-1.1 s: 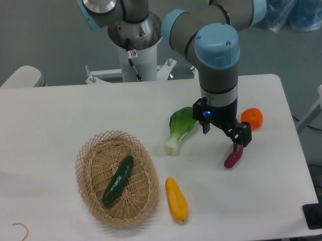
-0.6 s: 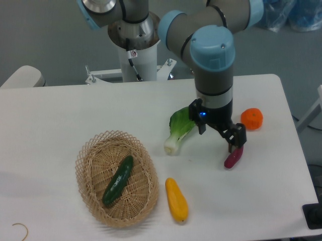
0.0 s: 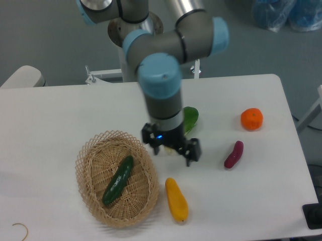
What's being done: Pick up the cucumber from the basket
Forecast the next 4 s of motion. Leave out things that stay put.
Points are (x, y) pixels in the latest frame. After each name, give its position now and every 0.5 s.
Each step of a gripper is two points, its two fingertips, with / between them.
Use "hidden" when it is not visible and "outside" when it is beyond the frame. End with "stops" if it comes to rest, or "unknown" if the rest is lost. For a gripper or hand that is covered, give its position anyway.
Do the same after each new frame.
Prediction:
dark green cucumber: (118, 180) (118, 180) (118, 180) (118, 180) (118, 180) (117, 180) (121, 182) (144, 180) (181, 167)
gripper: (189, 163)/(160, 152) (158, 173)/(129, 167) (140, 181)/(115, 172) (131, 179)/(108, 168) (130, 185)/(107, 174) (125, 184)/(111, 177) (122, 185)/(114, 181) (143, 188)/(134, 183) (199, 167)/(189, 162)

